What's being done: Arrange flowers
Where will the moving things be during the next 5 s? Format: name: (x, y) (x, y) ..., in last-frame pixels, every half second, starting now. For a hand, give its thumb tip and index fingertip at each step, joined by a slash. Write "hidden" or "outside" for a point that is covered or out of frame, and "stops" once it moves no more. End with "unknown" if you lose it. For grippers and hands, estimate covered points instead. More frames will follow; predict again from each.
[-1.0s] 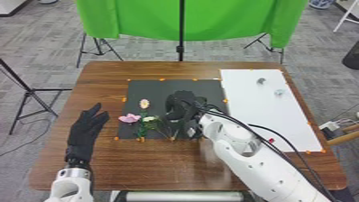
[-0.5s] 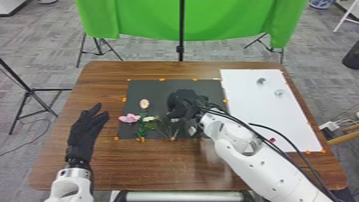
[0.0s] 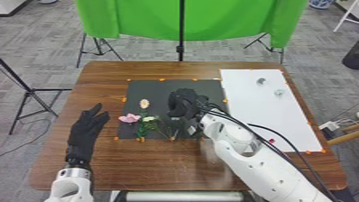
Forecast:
light blue flower head: (279, 93) (279, 93) hidden (279, 93) hidden hidden hidden hidden (204, 108) stops
left hand: (100, 104)/(107, 113) (100, 105)/(107, 114) (99, 105)/(106, 114) (98, 104)/(105, 113) (88, 102)/(97, 111) (89, 102)/(99, 110) (93, 102)/(101, 110) stops
right hand: (169, 114)/(171, 108) (177, 101)/(179, 94) (220, 68)/(228, 56) (266, 82)/(274, 74) (275, 92)/(280, 88) (238, 93)/(238, 90) (207, 98)/(206, 94) (201, 105)/(204, 100) (210, 97)/(215, 90) (248, 76)/(255, 68) (257, 88)/(261, 81)

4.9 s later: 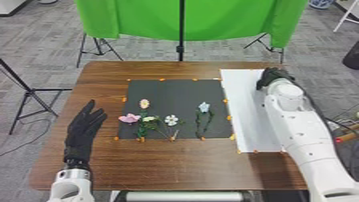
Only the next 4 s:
left hand: (93, 101)/(102, 110) (94, 102)/(103, 111) (94, 102)/(103, 111) (94, 103)/(103, 111) (95, 103)/(104, 112) (95, 103)/(104, 112) (97, 101)/(105, 111) (98, 100)/(106, 109) (100, 98)/(107, 107)
right hand: (258, 88)/(262, 81) (255, 85)/(259, 82) (241, 88)/(242, 85) (228, 95)/(227, 91) (219, 115)/(217, 110) (215, 118)/(216, 113) (230, 107)/(229, 106) (249, 93)/(245, 97) (269, 79)/(261, 88)

